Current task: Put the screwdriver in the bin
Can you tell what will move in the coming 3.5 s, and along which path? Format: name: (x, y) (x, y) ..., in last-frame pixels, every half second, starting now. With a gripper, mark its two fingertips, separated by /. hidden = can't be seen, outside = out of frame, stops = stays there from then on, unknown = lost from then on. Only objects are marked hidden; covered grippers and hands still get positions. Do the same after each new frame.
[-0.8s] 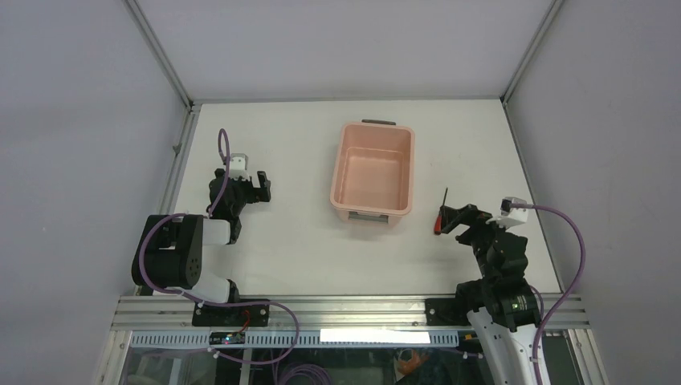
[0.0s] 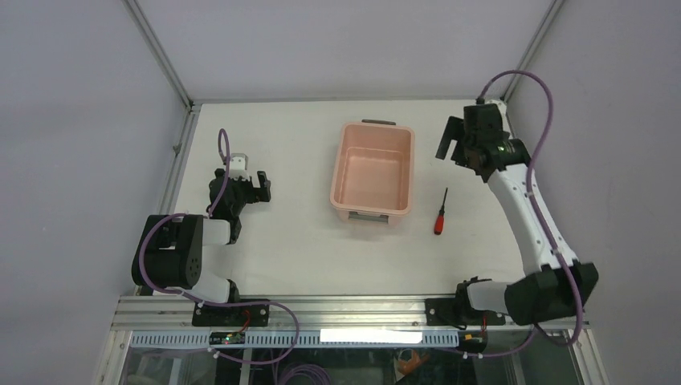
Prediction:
red-handled screwdriver: (441, 214) (441, 214) (447, 186) (414, 161) (377, 179) (371, 196) stops
robot's right gripper: (447, 151)/(479, 161) (432, 215)/(454, 222) (444, 209)/(445, 209) (419, 146)/(421, 147) (373, 189)/(376, 189) (363, 200)/(383, 200) (357, 163)/(389, 162) (432, 158)/(464, 165)

